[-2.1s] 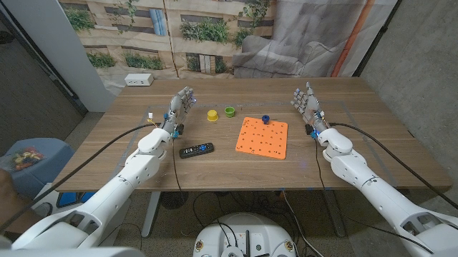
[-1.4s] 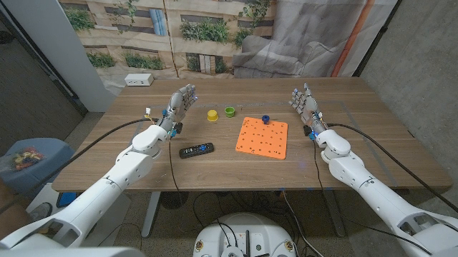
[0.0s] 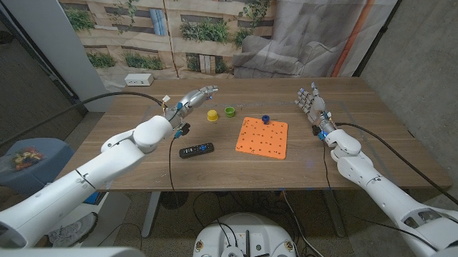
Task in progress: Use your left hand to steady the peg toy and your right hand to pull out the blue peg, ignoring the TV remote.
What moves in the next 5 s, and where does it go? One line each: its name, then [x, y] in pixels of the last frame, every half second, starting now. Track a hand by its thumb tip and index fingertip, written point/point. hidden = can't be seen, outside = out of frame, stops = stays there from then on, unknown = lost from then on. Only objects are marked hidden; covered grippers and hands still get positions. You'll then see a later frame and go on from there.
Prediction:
left hand: [217, 89]/[216, 86] [234, 98]/[231, 91] [241, 106]/[239, 96] [247, 116]/[246, 104] [253, 124]/[252, 111] [258, 131]/[259, 119] [261, 136]/[263, 125] [262, 142]/[264, 131] [262, 146]/[264, 136] stops
right hand: [313, 83]/[301, 89] [314, 82]/[302, 88] [315, 82]/[304, 88] [316, 81]/[305, 87] [316, 81]/[306, 86] [317, 81]/[306, 86] [318, 81]/[307, 86] [320, 81]/[309, 86] [322, 82]/[311, 86] [321, 81]/[310, 86] [309, 80]/[302, 84]

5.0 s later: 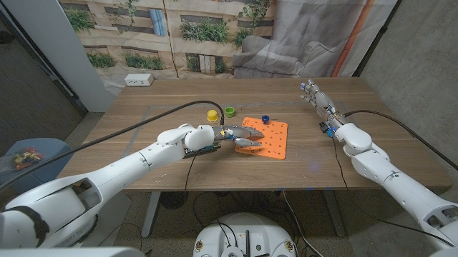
right hand: [309, 80]/[302, 84] [294, 82]/[293, 81] [283, 88]/[285, 82] [276, 97]/[277, 85] [271, 102]/[272, 87] [269, 107]/[270, 92] [268, 112]/[267, 97] [267, 117]/[266, 102] [267, 120]/[265, 106] [266, 120]/[265, 109] [267, 121]/[266, 112]

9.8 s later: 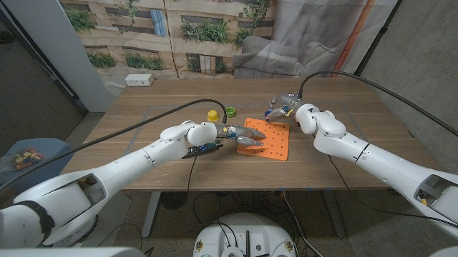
blue peg: [268, 115] [268, 112] [271, 110] [277, 108] [283, 106] [289, 107] [293, 108] [296, 110] [297, 113] [298, 116] [296, 119]
left hand: [263, 144]/[266, 137] [263, 144]/[266, 137] [263, 145]/[265, 138] [262, 145]/[264, 138] [261, 145]/[263, 138] [262, 135]/[263, 128] [259, 125]/[258, 116] [250, 114]/[247, 107] [240, 105]/[235, 100] [230, 99]/[225, 94] [227, 96]/[223, 93]
right hand: [266, 117]/[270, 110] [267, 113]/[271, 107] [270, 111]/[274, 105] [276, 109]/[280, 103] [282, 108]/[286, 101] [288, 108]/[292, 101] [292, 110]/[297, 103] [294, 112]/[298, 105] [296, 115]/[298, 109] [296, 118]/[298, 112] [293, 120]/[298, 115]

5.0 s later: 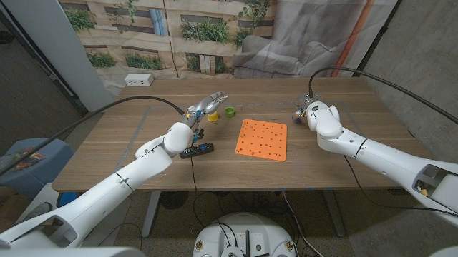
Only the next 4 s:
blue peg: [296, 119] [296, 120] [295, 120] [295, 122] [297, 124] [302, 127] [306, 127] stops
left hand: [227, 96]/[223, 93] [223, 94]/[221, 91] [220, 93]/[218, 90] [216, 92]/[215, 90] [211, 90]/[211, 91] [205, 89]/[205, 91] [201, 87]/[200, 91] [197, 87]/[197, 92] [194, 87]/[194, 93]
right hand: [293, 120]/[298, 115] [291, 121]/[297, 116] [289, 122]/[294, 113] [287, 121]/[293, 109] [287, 116]/[293, 103] [288, 110]/[293, 97] [290, 105]/[294, 93] [293, 98]/[296, 90] [298, 92]/[297, 87]

